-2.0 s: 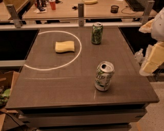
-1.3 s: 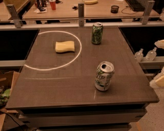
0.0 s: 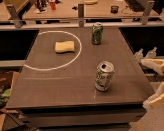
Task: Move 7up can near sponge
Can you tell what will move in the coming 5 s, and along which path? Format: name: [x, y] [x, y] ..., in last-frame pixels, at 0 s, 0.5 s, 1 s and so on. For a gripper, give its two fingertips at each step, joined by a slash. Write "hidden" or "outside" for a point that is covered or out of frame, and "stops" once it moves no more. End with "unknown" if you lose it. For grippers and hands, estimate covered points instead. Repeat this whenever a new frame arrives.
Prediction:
silver and green 7up can: [104, 76] [104, 76] [104, 76] [104, 76] [104, 76] [104, 76] [104, 73] [104, 69] [104, 68] [102, 61] [100, 55]
white robot gripper with cream fingers: [141, 61]/[144, 105] [136, 66]/[130, 111] [128, 68]/[116, 110] [121, 68]/[106, 107] [118, 66]/[101, 101] [117, 63]/[99, 94] [113, 62]/[99, 85] [108, 63]/[98, 77] [108, 63]/[98, 75] [105, 57]/[96, 68] [103, 51]/[95, 61]

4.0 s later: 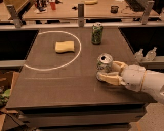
silver and green 7up can: [104, 68] [102, 61] [100, 55] [96, 52] [94, 50] [94, 50] [94, 50] [92, 47] [86, 37] [79, 27] [77, 24]
white robot gripper with cream fingers: [108, 63]/[98, 75] [105, 57]/[96, 68] [103, 51]/[95, 61] [99, 49]/[91, 58] [97, 48]/[89, 56] [97, 48]/[89, 56] [97, 48]/[89, 56] [95, 44]/[87, 52] [89, 34]/[80, 43] [82, 24]/[73, 33] [79, 21]/[71, 30]

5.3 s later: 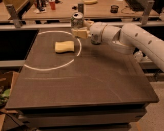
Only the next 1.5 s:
silver and green 7up can: [77, 25] [79, 31] [80, 36] [81, 40]
white robot gripper with cream fingers: [80, 23]/[72, 31] [81, 28]/[74, 36] [83, 34]/[75, 42] [84, 37]/[77, 46]

